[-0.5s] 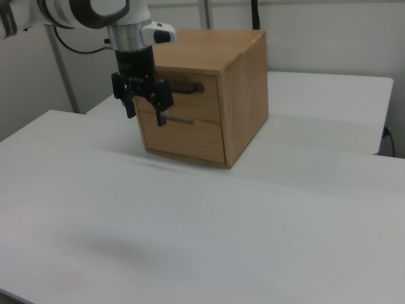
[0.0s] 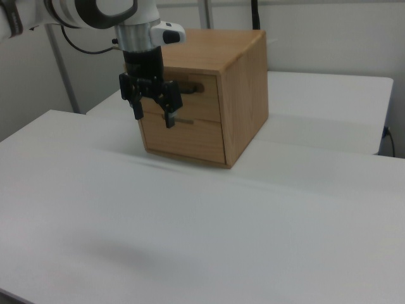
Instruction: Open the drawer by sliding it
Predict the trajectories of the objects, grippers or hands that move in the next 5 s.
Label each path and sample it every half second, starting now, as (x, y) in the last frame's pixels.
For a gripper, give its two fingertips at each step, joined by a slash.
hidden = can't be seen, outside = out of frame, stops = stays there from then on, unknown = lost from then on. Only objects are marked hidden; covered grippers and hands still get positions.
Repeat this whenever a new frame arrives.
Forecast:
wooden drawer with black handle: (191, 85) (191, 85) (191, 85) (191, 85) (191, 85) (191, 85) (191, 85) (191, 85) (191, 85) (190, 86) (179, 96)
gripper: (171, 127)/(142, 120) (171, 127)/(143, 119) (168, 124)/(139, 117) (162, 128)/(134, 122) (166, 118)/(138, 114) (167, 108)/(147, 98) (160, 109)/(157, 89) (160, 104)/(165, 82) (169, 98)/(170, 90) (169, 96)/(170, 90) (159, 104)/(160, 99)

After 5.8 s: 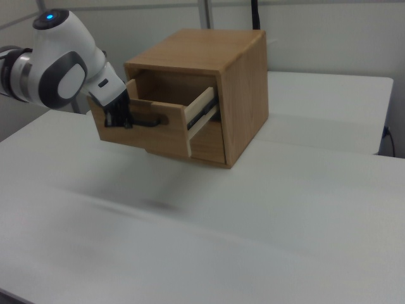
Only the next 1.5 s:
wooden drawer with black handle: (161, 112) (155, 117) (149, 121) (149, 121)
gripper: (130, 126)/(131, 121) (114, 138)/(115, 132) (99, 143)/(100, 120) (101, 131)/(80, 116)

